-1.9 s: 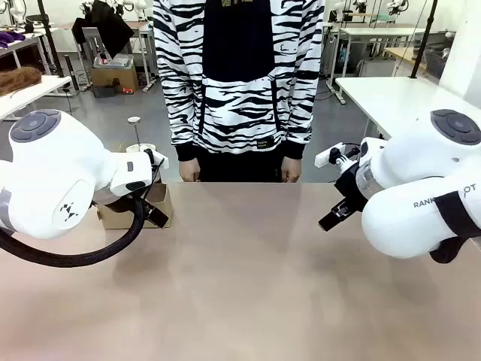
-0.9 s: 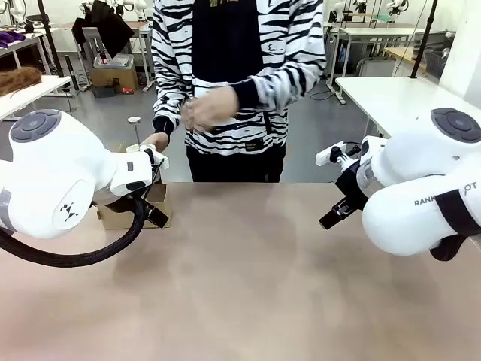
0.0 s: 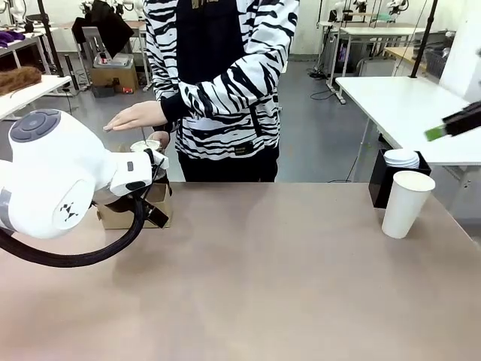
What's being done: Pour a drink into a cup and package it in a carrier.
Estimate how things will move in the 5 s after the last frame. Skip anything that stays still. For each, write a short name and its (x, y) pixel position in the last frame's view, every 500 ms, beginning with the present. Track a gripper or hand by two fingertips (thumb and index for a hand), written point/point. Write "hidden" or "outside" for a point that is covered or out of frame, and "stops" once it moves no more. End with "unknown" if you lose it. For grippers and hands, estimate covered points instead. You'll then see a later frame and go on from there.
glass French press: (149, 165) (149, 165) (149, 165) (149, 165) (149, 165) (149, 165) (149, 165) (149, 165) (153, 158) (165, 130) (168, 127)
hand on the left: (150, 138)/(158, 151) (150, 138)/(158, 151) (151, 137)/(159, 150) (151, 137)/(159, 150) (152, 137)/(160, 150) (152, 138)/(160, 150) outside outside (149, 131)/(147, 142) (155, 102)/(153, 119) (156, 96)/(153, 117)
hand on the right: (120, 123)/(104, 129) (121, 127)/(105, 133) (122, 131)/(106, 138) (123, 133)/(107, 140) (124, 135)/(107, 141) (131, 138)/(117, 141) (135, 142)/(122, 145) (137, 144)/(124, 147) (145, 130)/(131, 136) (165, 95)/(150, 100) (171, 89)/(157, 95)
robot's right gripper: (441, 125)/(423, 136) (466, 143)/(461, 156) (464, 148)/(460, 160) (473, 171)/(471, 183) (435, 197)/(435, 210) (428, 197)/(427, 212) (416, 199)/(414, 214) (399, 201)/(397, 216) (392, 198)/(388, 212) (388, 198)/(385, 210) (389, 197)/(386, 209)

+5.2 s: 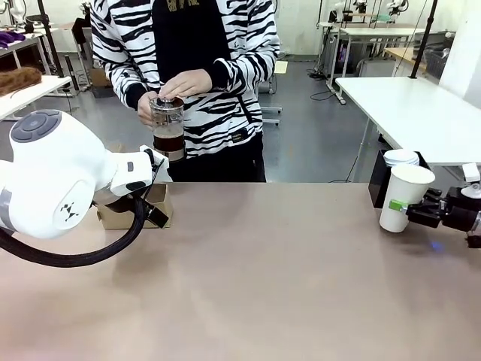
white paper cup: (406, 198) (387, 170) (311, 156) (283, 165) (280, 168) stops
glass French press: (168, 129) (172, 125) (193, 118) (217, 117) (239, 120) (246, 126) (246, 129) (247, 129) (246, 132) (244, 136) (240, 137)
hand on the left: (156, 96)/(153, 118) (161, 93)/(157, 114) (183, 86)/(180, 106) (206, 88)/(203, 106) (227, 94)/(224, 108) (244, 98)/(237, 111) (255, 101)/(246, 113) (262, 101)/(251, 112) (256, 104)/(247, 115) (247, 108)/(240, 120) (226, 113)/(224, 125)
hand on the right: (172, 90)/(159, 97) (175, 87)/(161, 92) (200, 80)/(186, 82) (219, 77)/(218, 82) (236, 80)/(244, 85) (249, 87)/(261, 98) (255, 91)/(270, 106) (259, 92)/(276, 109) (256, 92)/(272, 109) (253, 93)/(266, 109) (233, 92)/(239, 106)
robot's right gripper: (393, 191)/(390, 203) (385, 156)/(382, 169) (304, 146)/(298, 156) (273, 164)/(265, 173) stops

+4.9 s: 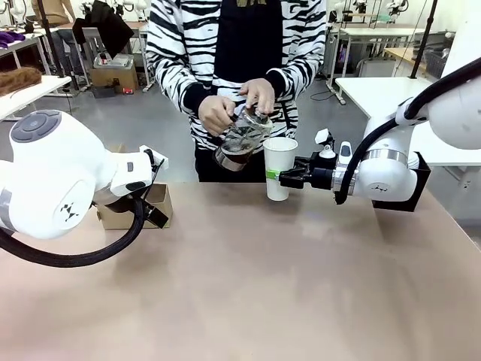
glass French press: (245, 138) (208, 142) (152, 159) (139, 165) stops
white plastic lid: (401, 156) (401, 156) (401, 156) (401, 156) (401, 156) (401, 156) (401, 156) (402, 155) (405, 153) (368, 148) (305, 140)
hand on the left: (232, 114)/(229, 125) (215, 113)/(214, 126) outside outside (144, 154)/(139, 161) (169, 163)/(163, 170) (199, 174)/(194, 181) (236, 178)/(230, 185) (239, 179)/(233, 185) (247, 183)/(246, 189) (259, 188)/(264, 196)
hand on the right: (240, 92)/(248, 107) (201, 101)/(199, 111) (154, 126)/(141, 132) (142, 135)/(126, 140) (217, 143)/(217, 151) (291, 142)/(300, 151) (360, 137)/(373, 147) (400, 144)/(416, 153) (402, 147)/(416, 158) (362, 145)/(376, 157) (294, 140)/(308, 151)

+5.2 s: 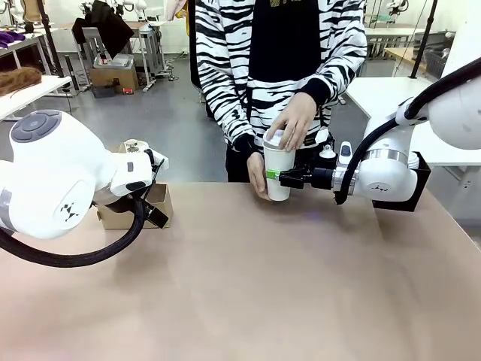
white paper cup: (280, 168) (280, 168) (280, 168) (280, 169) (280, 169) (280, 169) (280, 169) (280, 169) (280, 169) (298, 133) (333, 98)
glass French press: (138, 165) (138, 165) (138, 165) (138, 165) (138, 165) (138, 165) (138, 165) (138, 165) (143, 164) (205, 154) (273, 129)
white plastic lid: (280, 138) (280, 142) (280, 144) (280, 145) (280, 145) (280, 145) (280, 145) (280, 145) (280, 145) (301, 104) (339, 61)
hand on the left: (264, 190)/(271, 199) (271, 195)/(267, 202) (271, 193)/(268, 201) (268, 190)/(266, 198) (249, 173)/(254, 177) (219, 172)/(226, 175) (187, 175)/(195, 177) (141, 145)/(147, 153) (149, 142)/(154, 151) (198, 128)/(199, 143) (261, 111)/(260, 124)
hand on the right: (268, 138)/(281, 149) (263, 142)/(267, 150) (261, 140)/(266, 154) (268, 145)/(274, 155) (308, 146)/(315, 154) (308, 155)/(314, 163) (298, 167)/(303, 175) (289, 167)/(294, 176) (292, 168)/(298, 176) (293, 164)/(296, 170) outside
robot's right gripper: (274, 164)/(266, 174) (274, 164)/(266, 174) (274, 164)/(267, 174) (274, 165)/(267, 175) (274, 165)/(266, 175) (274, 165)/(266, 175) (274, 165)/(266, 175) (274, 165)/(266, 175) (274, 165)/(266, 175) (286, 134)/(278, 143) (327, 90)/(321, 96)

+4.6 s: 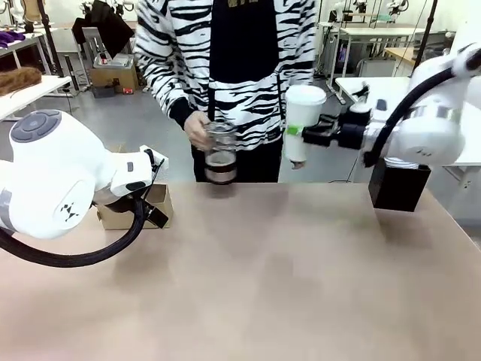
white paper cup: (302, 123) (341, 92) (357, 80) stops
glass French press: (220, 151) (287, 123) (333, 100) (367, 81) (400, 62) hidden hidden hidden hidden hidden hidden
white plastic lid: (306, 94) (348, 53) (365, 37) stops
hand on the left: (210, 124)/(210, 141) (274, 108)/(273, 120) outside outside outside outside outside outside outside (304, 111)/(300, 116) (264, 116)/(261, 120)
robot's left gripper: (164, 225)/(139, 208) (164, 225)/(139, 208) (164, 225)/(139, 208) (164, 225)/(139, 208) (164, 225)/(139, 208) (164, 212)/(138, 197) (165, 168)/(131, 159) (149, 143)/(112, 137) (136, 144)/(98, 142) (121, 153)/(116, 153) (128, 159)/(117, 159)
robot's right gripper: (293, 123)/(285, 132) (333, 85)/(327, 91) (342, 81)/(339, 85) stops

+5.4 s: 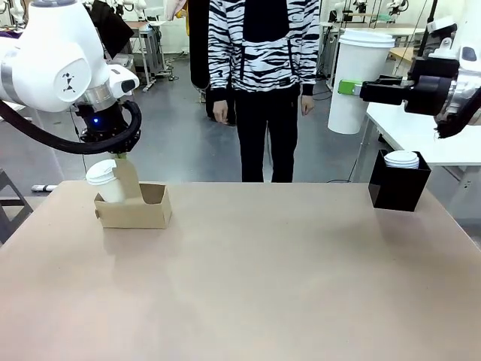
white paper cup: (358, 82) (358, 82) (358, 82) (358, 82) (358, 82) (358, 82) (358, 82) (358, 82) (336, 97) (314, 117) (302, 134)
white plastic lid: (367, 38) (367, 38) (367, 38) (367, 38) (367, 38) (367, 38) (367, 38) (367, 38) (343, 55) (319, 79) (307, 99)
brown cardboard cup carrier: (133, 198) (138, 195) (166, 188) (202, 198) (233, 219) (244, 228) (248, 234) stops
white lidded paper cup: (110, 189) (115, 185) (144, 177) (181, 186) (214, 207) (224, 217) (229, 224) stops
hand on the left: (225, 120)/(222, 124) (223, 119)/(221, 124) (222, 128)/(220, 133) (212, 141)/(211, 146) (198, 155)/(198, 160) (201, 165)/(200, 171) (209, 174)/(205, 181) (207, 180)/(203, 187) (208, 180)/(204, 188) (215, 180)/(210, 187) (222, 178)/(216, 185)
hand on the right: (303, 112)/(305, 115) (296, 127)/(299, 130) (294, 136)/(296, 140) (290, 141)/(291, 145) (282, 146)/(281, 151) (286, 156)/(285, 161) (294, 167)/(292, 172) (298, 173)/(295, 178) (301, 177)/(303, 182) (305, 178)/(310, 183) (310, 178)/(313, 183)
robot's left gripper: (124, 160)/(123, 160) (125, 160)/(124, 160) (155, 140)/(154, 140) (208, 147)/(207, 147) (235, 171)/(234, 171) (255, 197)/(254, 197) (256, 197)/(255, 197) (274, 192)/(237, 193) (280, 167)/(247, 168) (244, 172)/(200, 161) (174, 178)/(149, 153)
robot's right gripper: (343, 82)/(339, 86) (343, 82)/(339, 86) (343, 82)/(339, 86) (343, 82)/(339, 86) (343, 82)/(339, 86) (343, 82)/(339, 86) (343, 82)/(339, 86) (343, 82)/(339, 86) (328, 93)/(326, 97) (282, 127)/(288, 138) (277, 139)/(283, 154)

